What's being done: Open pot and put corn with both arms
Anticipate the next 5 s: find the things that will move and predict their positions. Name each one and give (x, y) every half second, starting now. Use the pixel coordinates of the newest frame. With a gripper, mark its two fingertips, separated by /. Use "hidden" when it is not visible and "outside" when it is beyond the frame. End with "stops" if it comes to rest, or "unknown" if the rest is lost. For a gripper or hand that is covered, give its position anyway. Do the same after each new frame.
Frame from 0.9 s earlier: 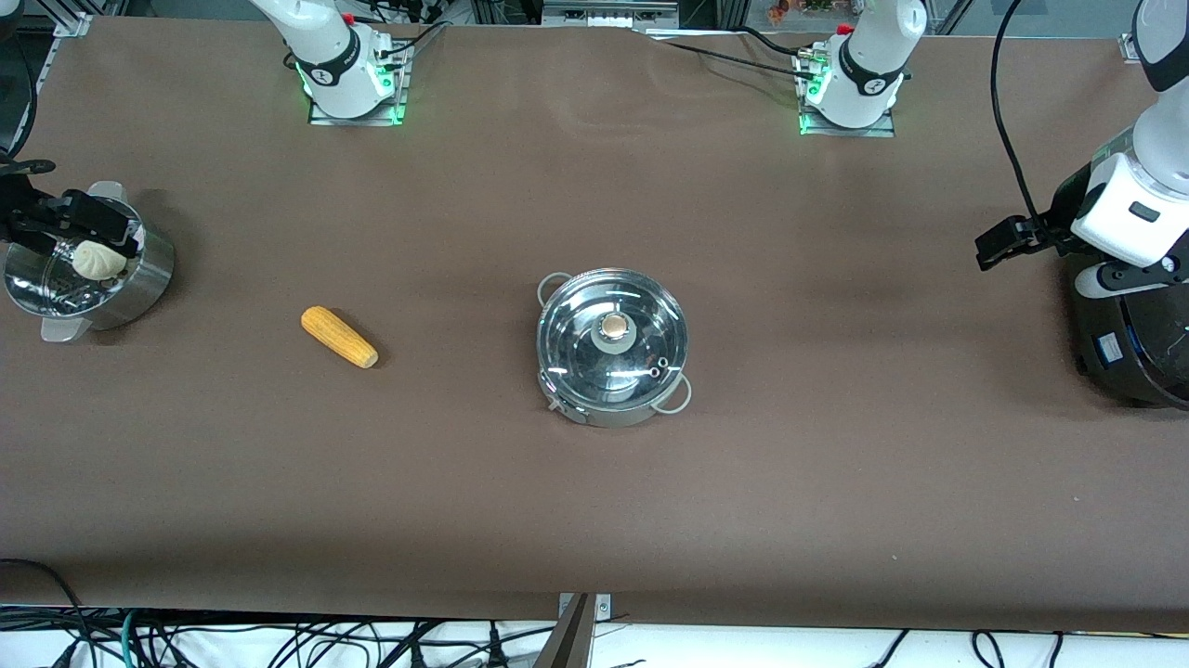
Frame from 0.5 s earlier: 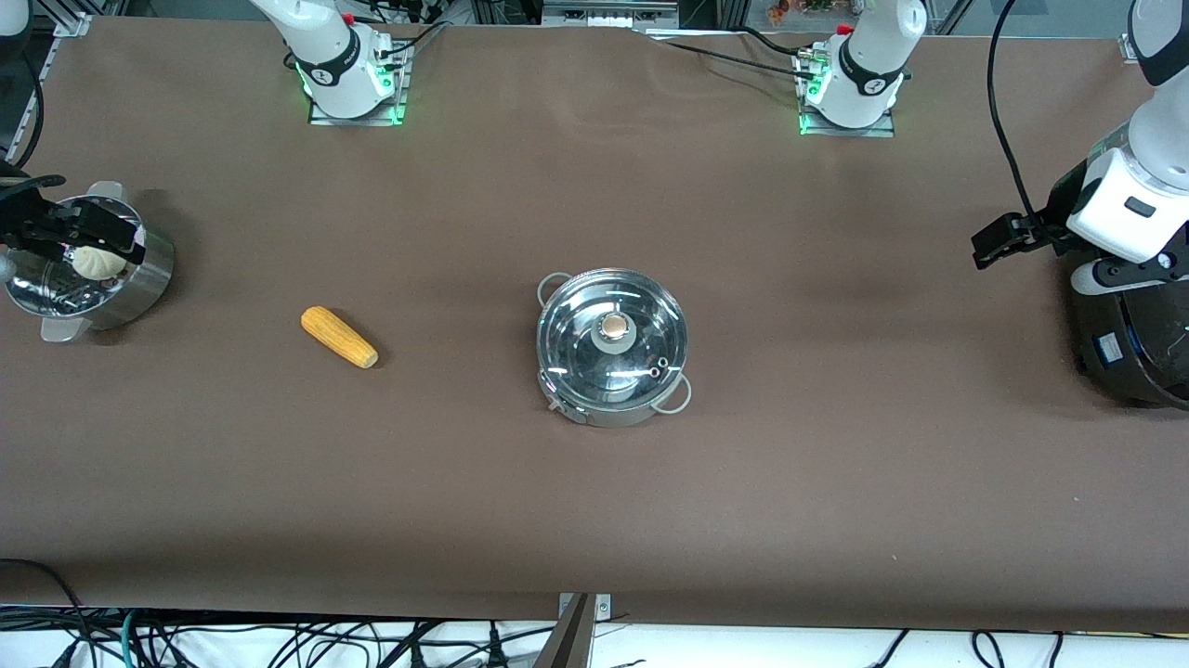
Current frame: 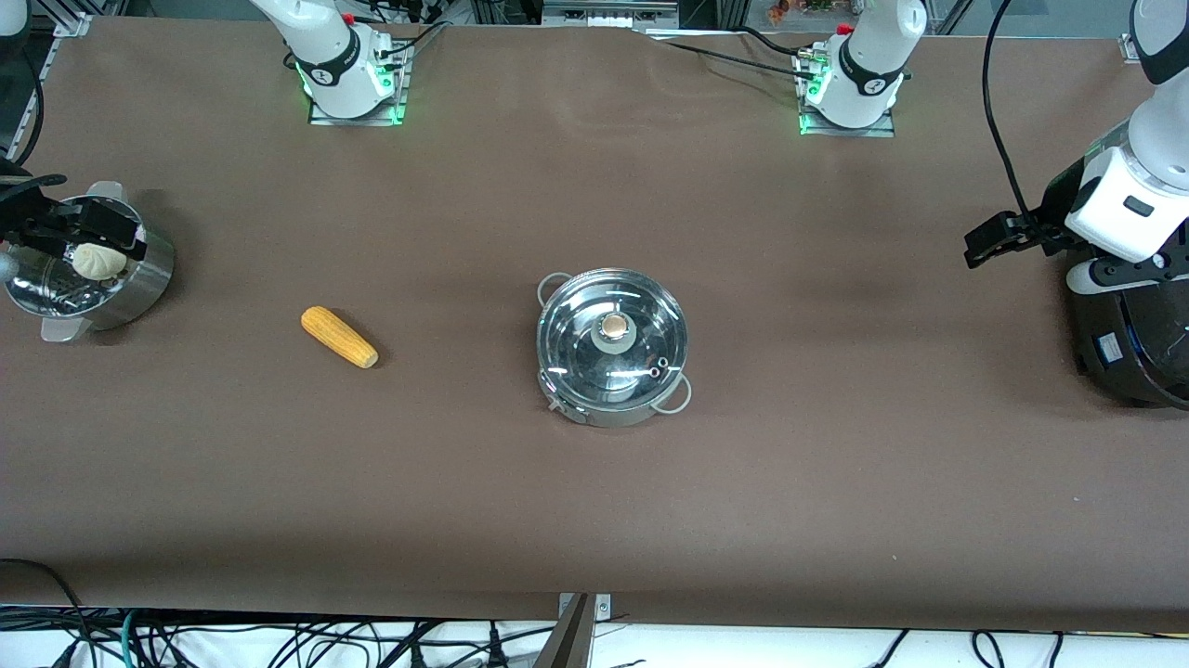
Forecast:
yellow corn cob: (338, 336) (338, 336) (338, 336) (338, 336) (338, 336) (338, 336) (338, 336) (338, 336) (336, 340) (328, 355) (319, 365)
robot's left gripper: (970, 260)/(1041, 249) (967, 260)/(1038, 248) (966, 258)/(1036, 246) (986, 258)/(1057, 249) (995, 258)/(1067, 249) (935, 252)/(1007, 250) (730, 287)/(795, 283) (621, 313)/(679, 298) (589, 319)/(641, 306) (591, 325)/(640, 313) (596, 326)/(628, 318)
robot's right gripper: (67, 252)/(140, 254) (66, 251)/(138, 253) (68, 249)/(140, 251) (70, 246)/(142, 247) (88, 236)/(158, 234) (165, 292)/(223, 265) (234, 345)/(281, 309) (297, 353)/(335, 319) (320, 356)/(353, 324) (323, 362)/(340, 347) (298, 380)/(316, 365)

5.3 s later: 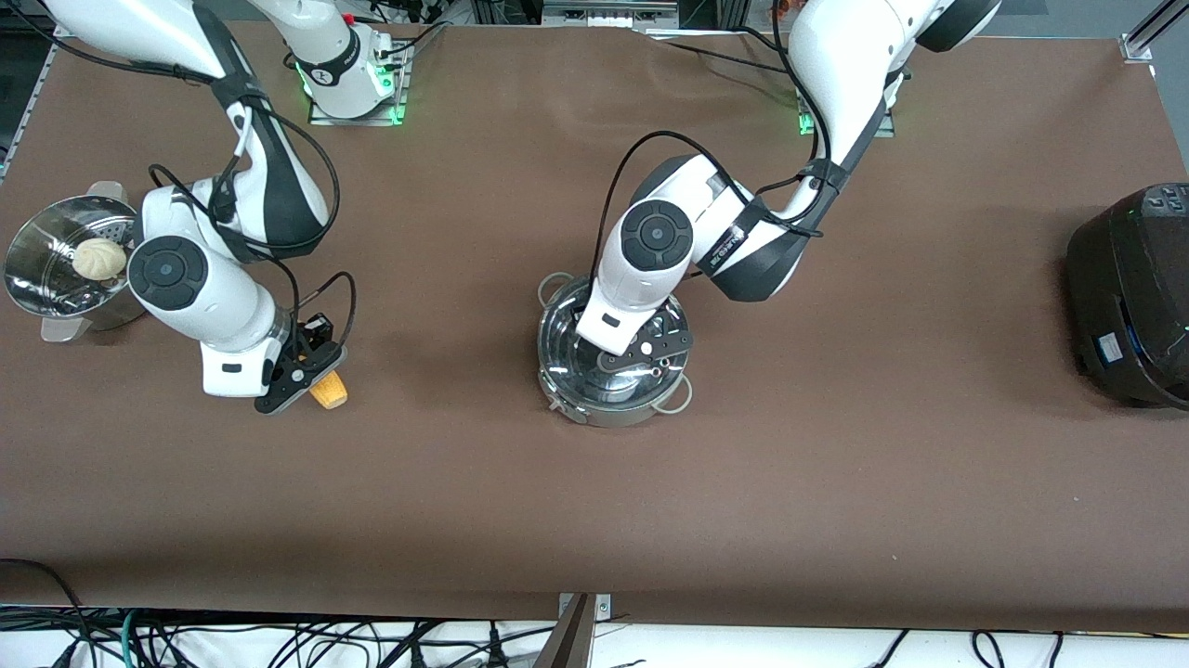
yellow corn cob: (314, 366) (350, 347) (387, 337) (498, 332) (615, 338) stops
glass pot lid with knob: (611, 336) (628, 328) (660, 316) (795, 302) (909, 301) (883, 329) (866, 343) stops
robot's left gripper: (597, 326)/(624, 319) (598, 324)/(626, 317) (642, 299)/(673, 290) (780, 285)/(815, 279) (897, 282)/(929, 279) (876, 313)/(903, 310) (856, 333)/(880, 330) (864, 344)/(909, 338) (947, 313)/(1008, 305) (975, 304)/(1045, 297) (982, 295)/(1053, 288)
robot's right gripper: (305, 373)/(319, 362) (341, 350)/(356, 343) (378, 345)/(393, 340) (488, 339)/(503, 340) (604, 344)/(619, 346) (598, 339)/(611, 339) (592, 339)/(620, 338) (562, 307)/(617, 306) (438, 290)/(504, 295) (186, 292)/(260, 296) (149, 260)/(215, 266)

